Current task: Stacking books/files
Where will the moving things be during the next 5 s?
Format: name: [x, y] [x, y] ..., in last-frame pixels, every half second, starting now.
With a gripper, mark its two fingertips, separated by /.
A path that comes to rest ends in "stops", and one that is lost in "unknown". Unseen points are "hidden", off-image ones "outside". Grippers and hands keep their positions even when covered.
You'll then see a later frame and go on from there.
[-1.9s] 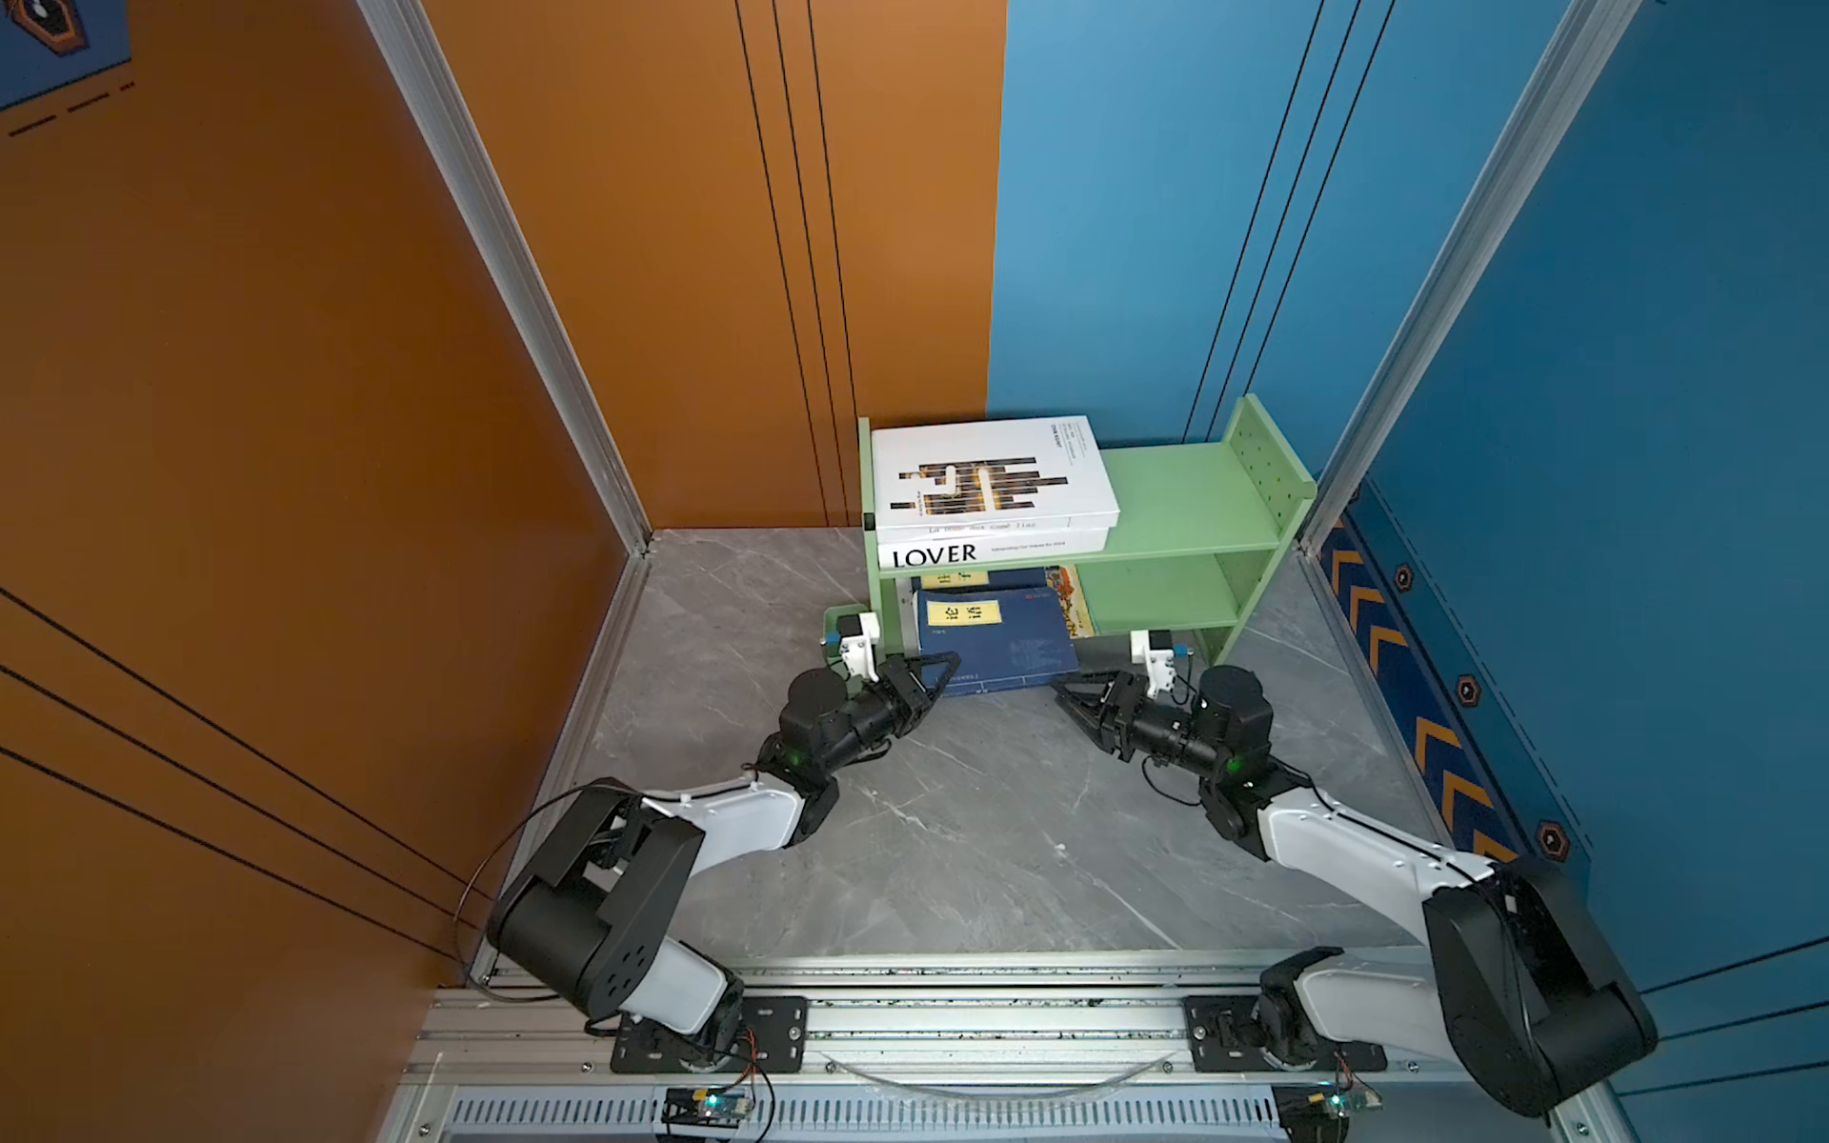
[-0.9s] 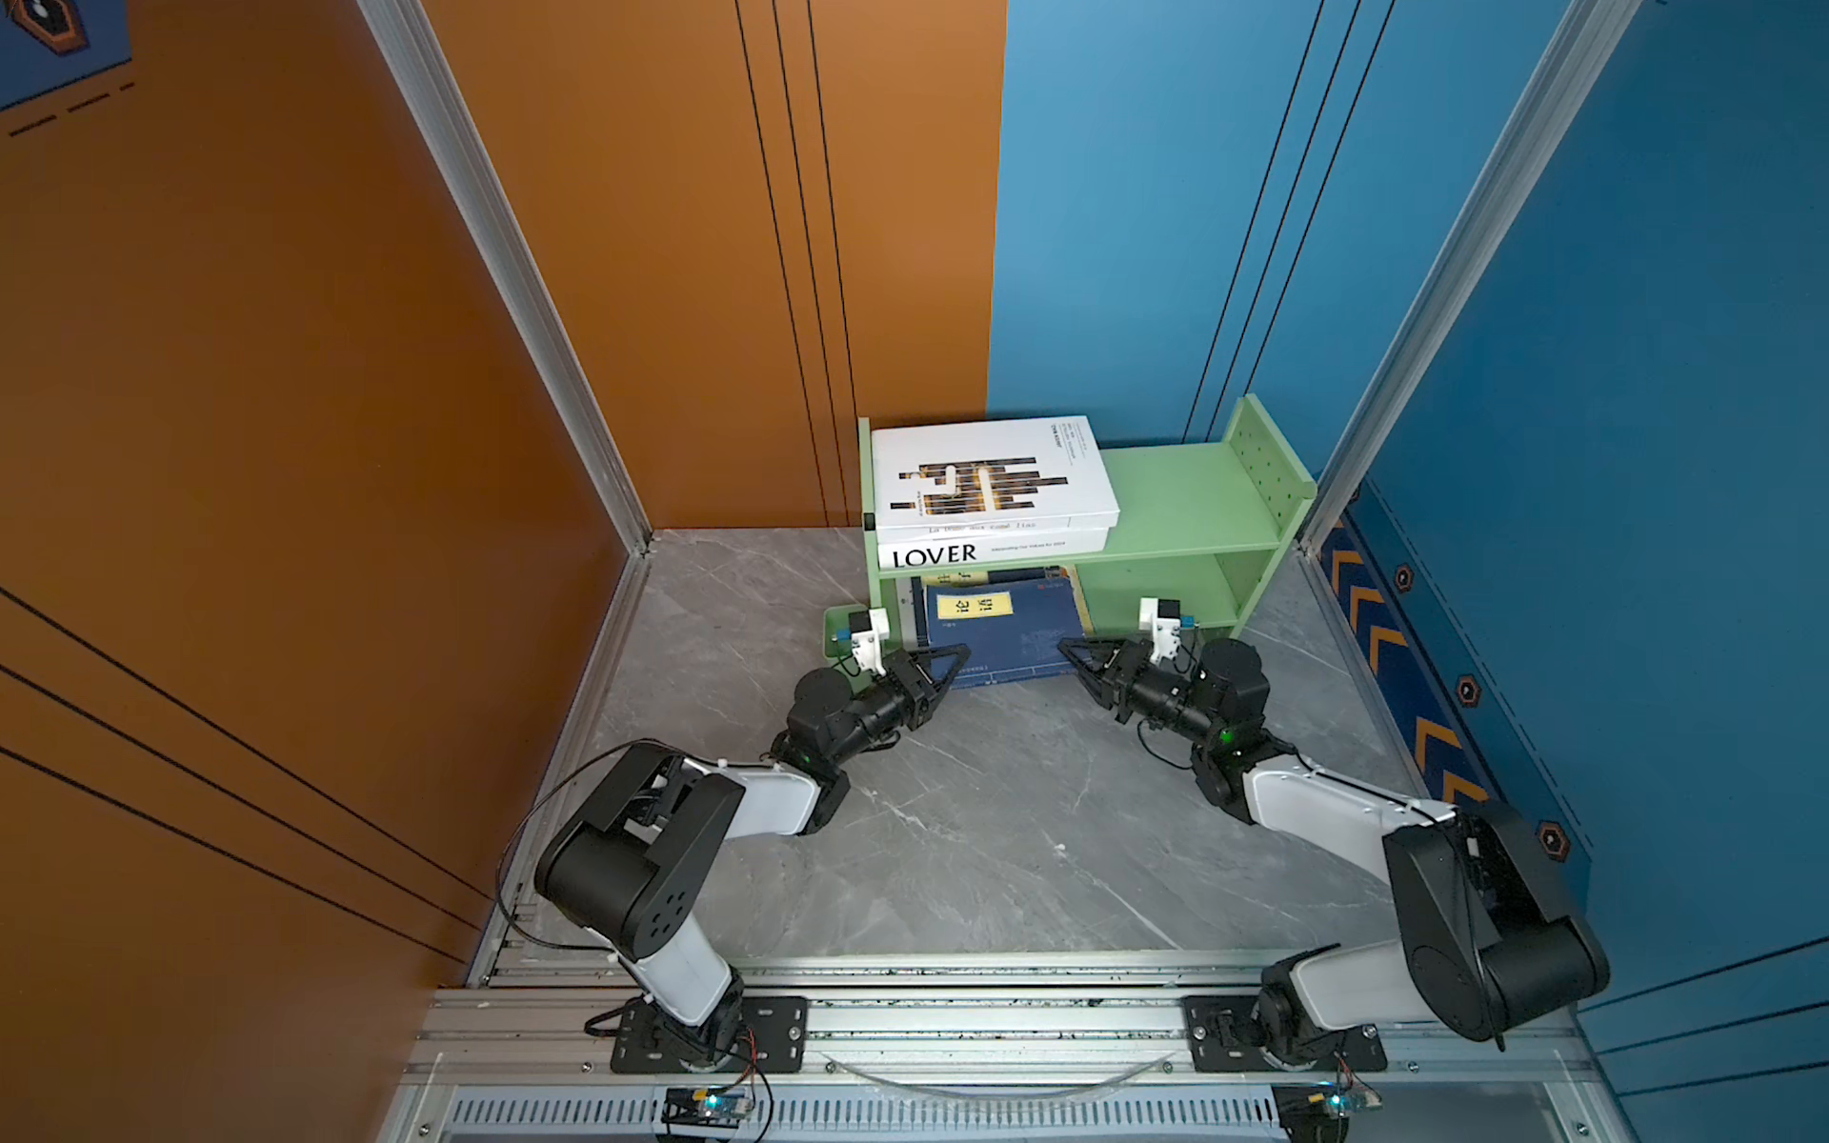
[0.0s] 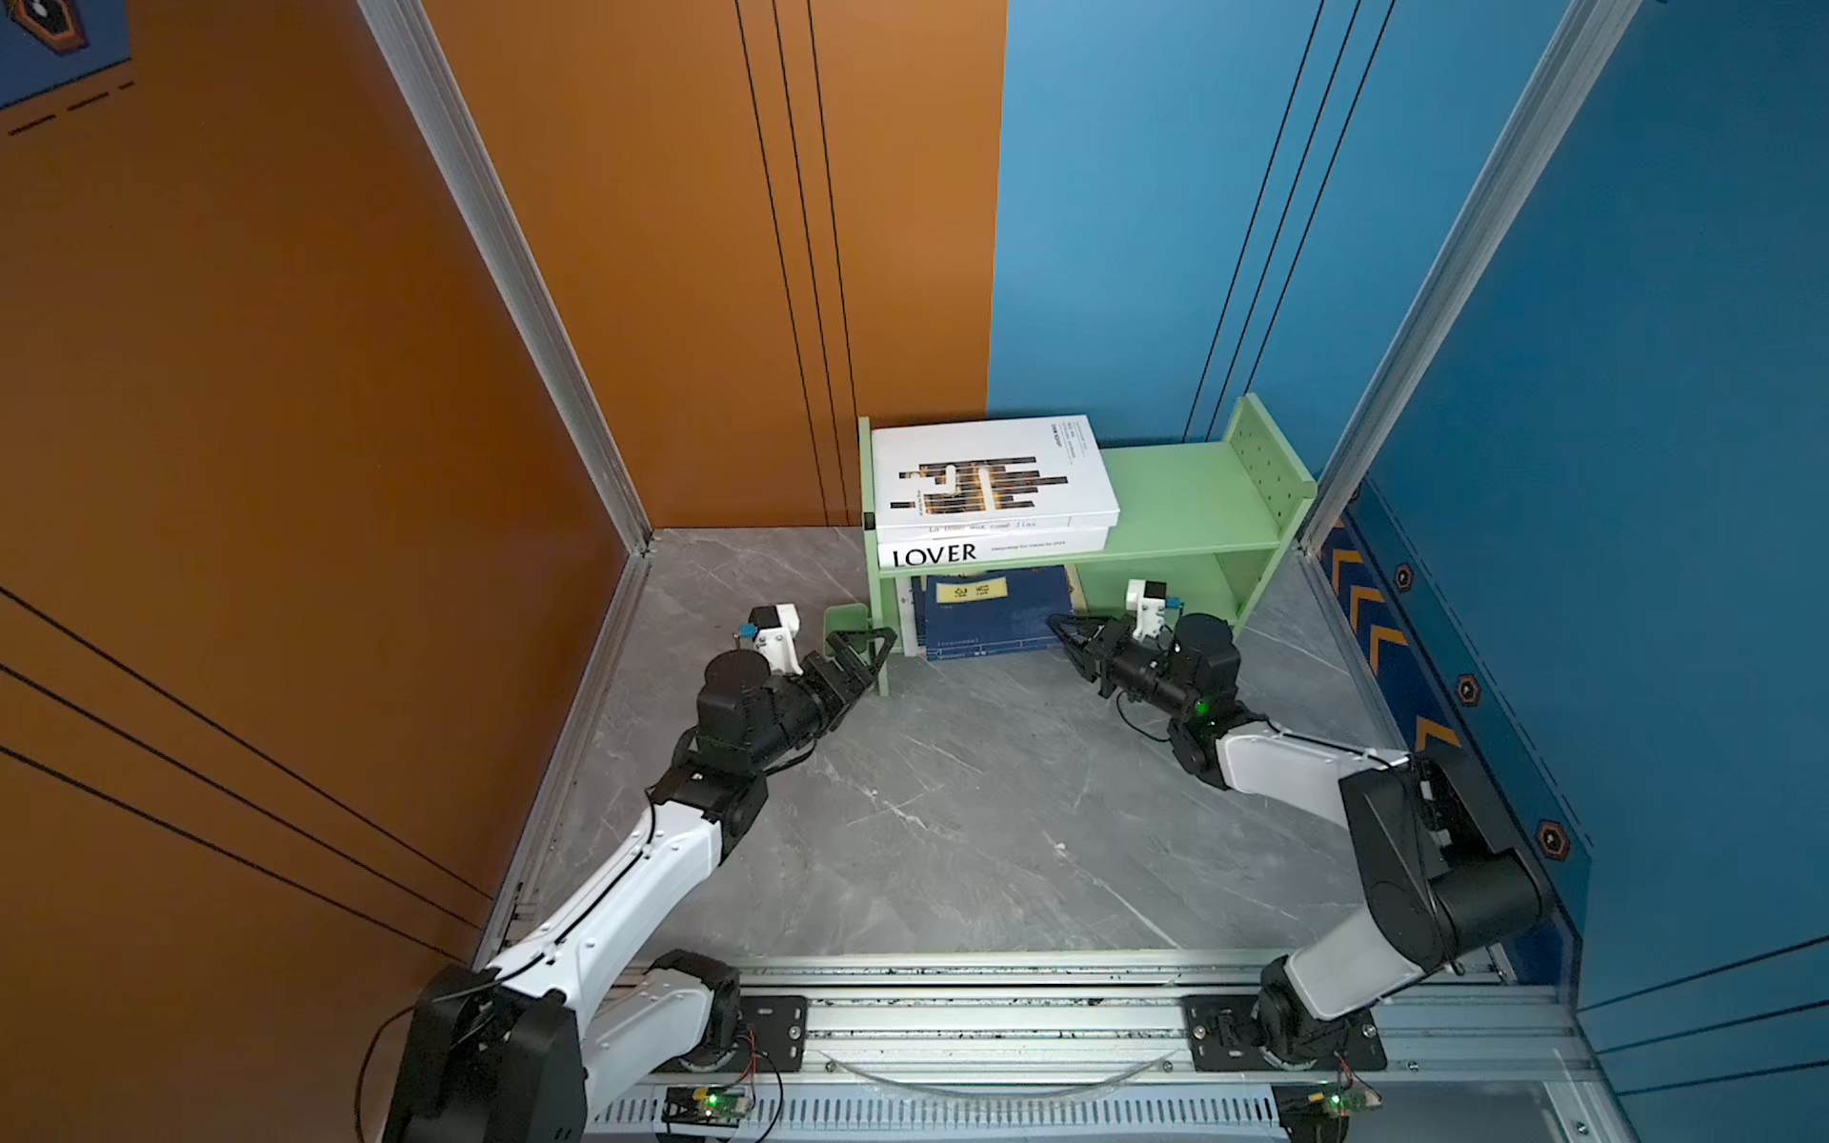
robot's left gripper: [865, 672]/[892, 635] [851, 713]/[888, 675] [870, 712]/[911, 675] [880, 689]/[919, 649] [899, 682]/[937, 640] [901, 674]/[938, 632] stops
robot's right gripper: [1050, 620]/[1050, 625] [1027, 594]/[1027, 598] stops

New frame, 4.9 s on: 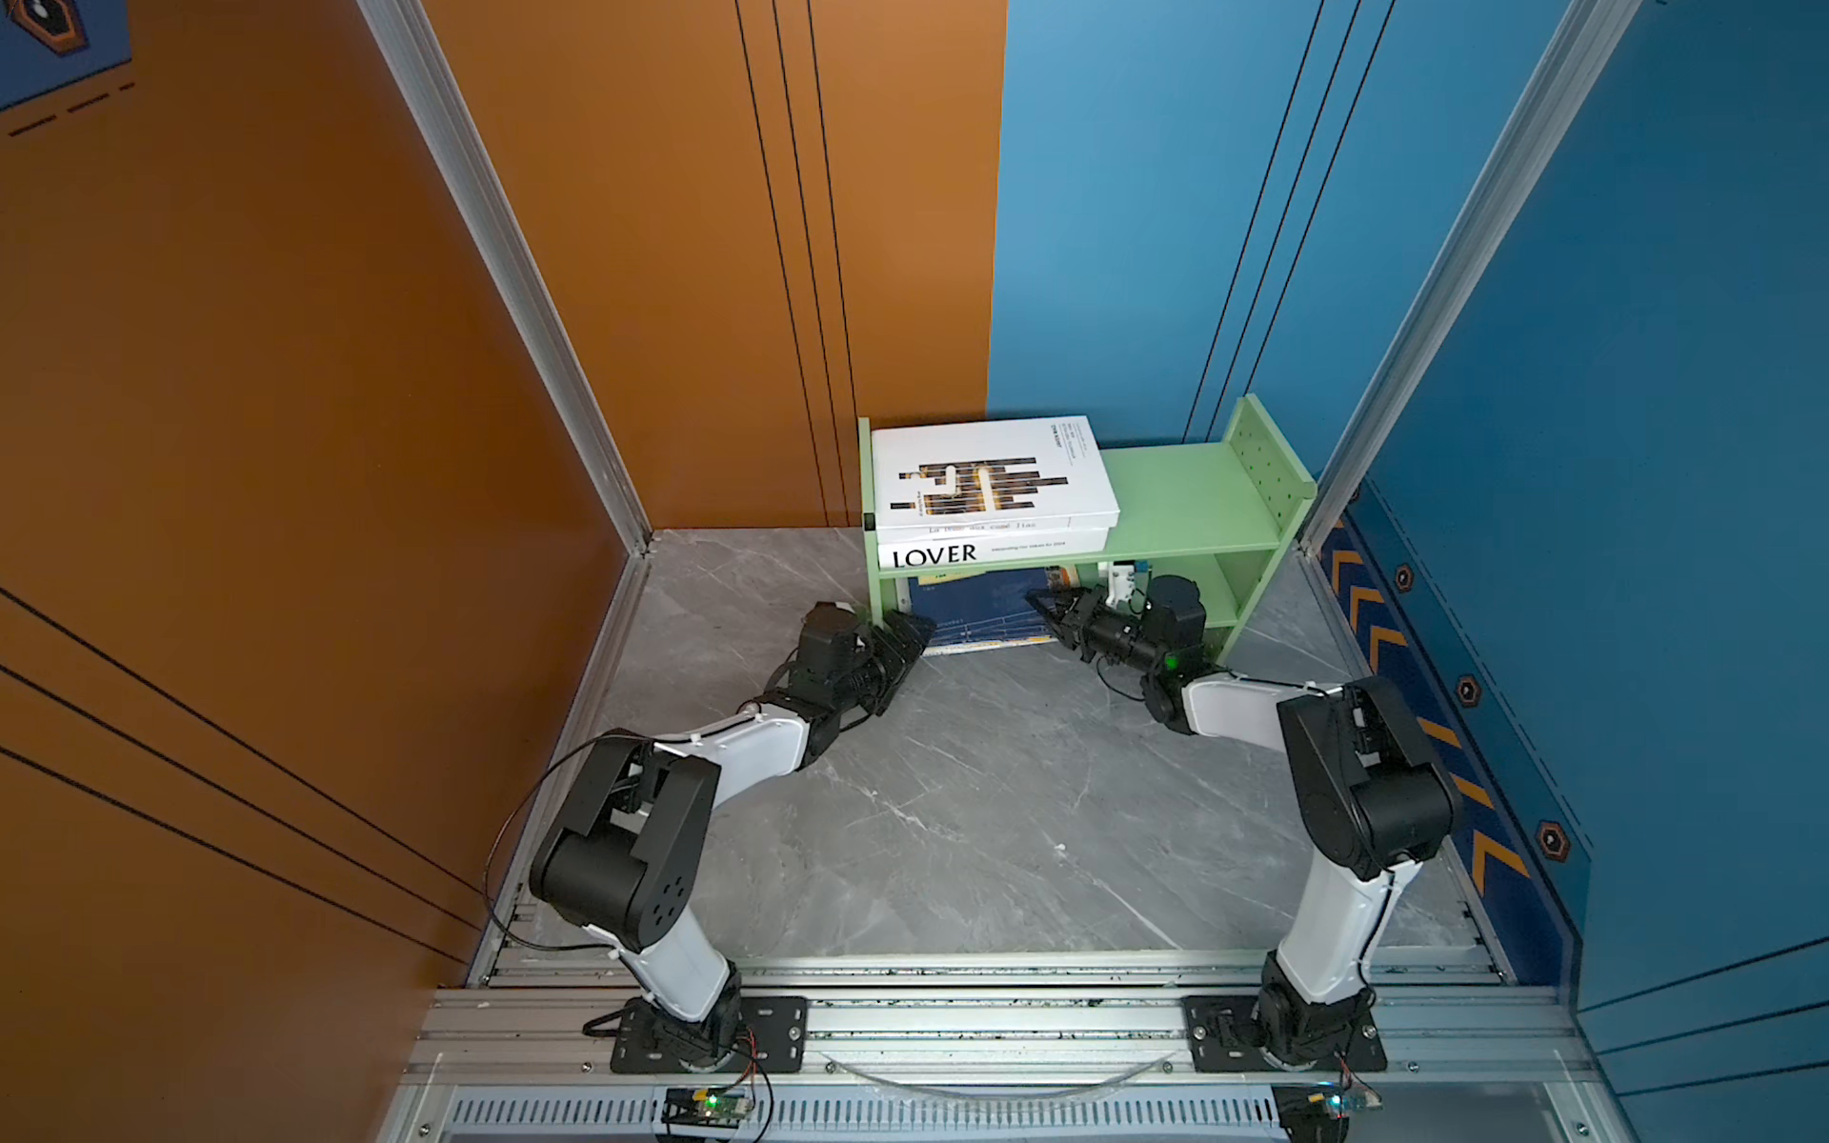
robot's left gripper: [904, 671]/[933, 625] [900, 671]/[929, 625] [900, 672]/[929, 624] [902, 670]/[930, 623] [902, 658]/[932, 617] [876, 685]/[915, 653] [813, 716]/[853, 679] [787, 720]/[828, 680] [665, 705]/[731, 668] [650, 740]/[724, 713] [695, 711]/[766, 700]
robot's right gripper: [1030, 595]/[1031, 599] [1031, 597]/[1035, 605] [1055, 600]/[1065, 609] [1051, 608]/[1059, 613] [1061, 623]/[1077, 632] [1068, 663]/[1105, 677] [1059, 674]/[1096, 694] [1064, 714]/[1108, 742] [1184, 706]/[1256, 734] [1251, 712]/[1333, 744] [1229, 692]/[1303, 718]

